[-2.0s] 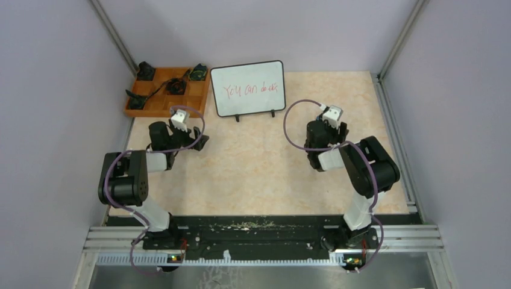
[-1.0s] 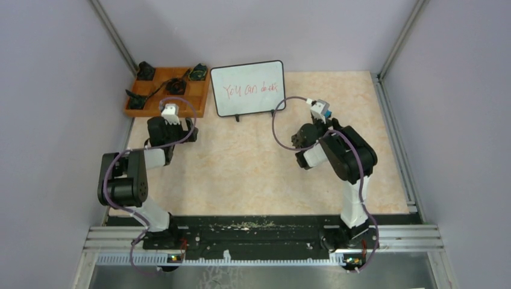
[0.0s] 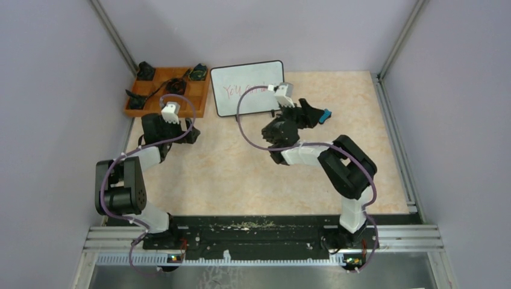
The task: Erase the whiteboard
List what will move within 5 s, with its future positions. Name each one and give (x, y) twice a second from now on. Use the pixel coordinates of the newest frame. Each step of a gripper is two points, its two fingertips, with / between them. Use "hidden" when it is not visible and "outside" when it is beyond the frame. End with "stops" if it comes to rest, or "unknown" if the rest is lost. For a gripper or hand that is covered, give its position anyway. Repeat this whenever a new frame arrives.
robot's right gripper: (309, 109)/(323, 110) (263, 127)/(280, 125) (273, 124)/(293, 119) (259, 109)/(283, 103) (268, 86)/(294, 80) (335, 58)/(355, 60) (343, 59)/(359, 60) (321, 86)/(332, 77) (322, 85)/(334, 77) (324, 87)/(337, 80) (323, 94)/(337, 88)

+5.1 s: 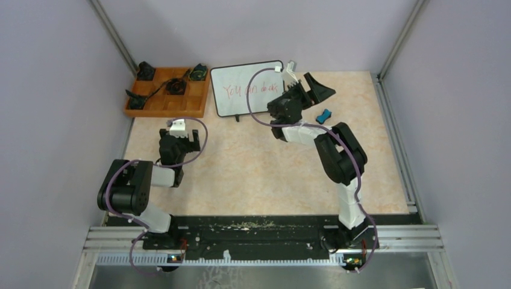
robot's right gripper: (321, 96)/(334, 90) (318, 97)/(331, 92) (304, 60)/(321, 59) (328, 113)/(344, 114) (319, 106)/(332, 111) (318, 111)/(330, 115) (321, 111)/(332, 116) (321, 114)/(330, 118) (320, 117)/(329, 121) (326, 118)/(327, 118) (312, 115)/(314, 115)

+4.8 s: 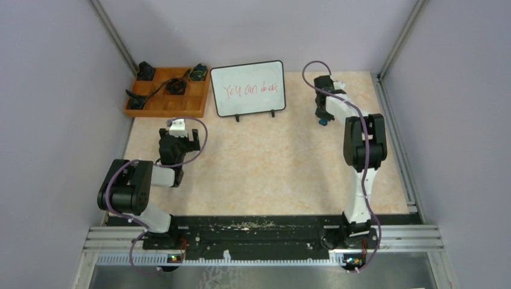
robot's left gripper: (175, 133)/(196, 133) (175, 133)/(196, 133) (175, 133)/(196, 133) (179, 126)/(199, 127) (187, 119)/(201, 121) (198, 92)/(206, 97) (203, 84)/(207, 88) (205, 76)/(208, 79) (207, 74)/(210, 78) (218, 74)/(220, 78) (220, 76)/(221, 78)
robot's right gripper: (325, 119)/(327, 119) (294, 105)/(295, 105) (283, 109)/(285, 109) (278, 116)/(280, 116) (281, 115)/(283, 114) (282, 113)/(284, 112) (281, 112)/(283, 112) (276, 108)/(278, 108) stops

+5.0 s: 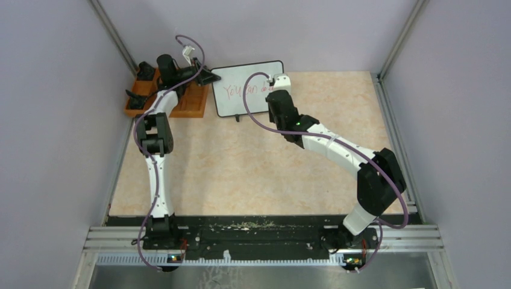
robot's right gripper: (275, 107)/(277, 107) (264, 106)/(266, 106) (251, 97)/(253, 97) (241, 94)/(243, 93) (225, 95)/(227, 95) (225, 99)/(227, 98) (231, 98)/(232, 98) (251, 89)/(253, 89) (274, 86)/(276, 85) (283, 84)/(284, 83) (258, 75)/(260, 74)

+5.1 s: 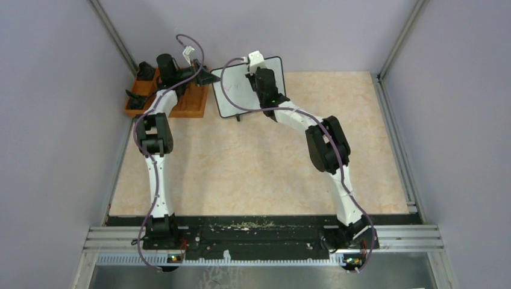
robot's right gripper: (255, 74)/(257, 74) (244, 85)/(245, 84) (226, 93)/(228, 92) (226, 91)/(227, 90) (245, 88)/(247, 87) (268, 82)/(270, 81) (275, 82)/(277, 81) (287, 82)/(289, 82) (269, 88)/(271, 88) (263, 88)/(265, 87) (279, 86)/(280, 85)

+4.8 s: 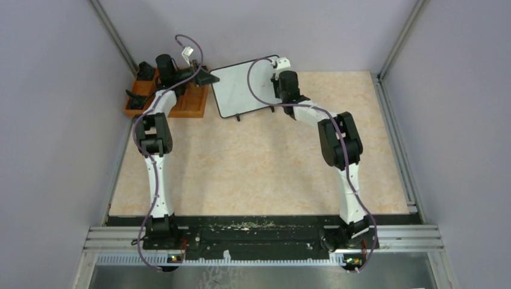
robot's right gripper: (278, 85)/(280, 85) (271, 88)/(273, 88) (259, 95)/(260, 94) (275, 91)/(276, 91) (280, 90)/(281, 89) (261, 89)/(263, 88) (263, 85)/(265, 84) (282, 86)/(283, 86) (278, 86)/(280, 86) (287, 85)/(288, 85) (311, 120)/(313, 120)

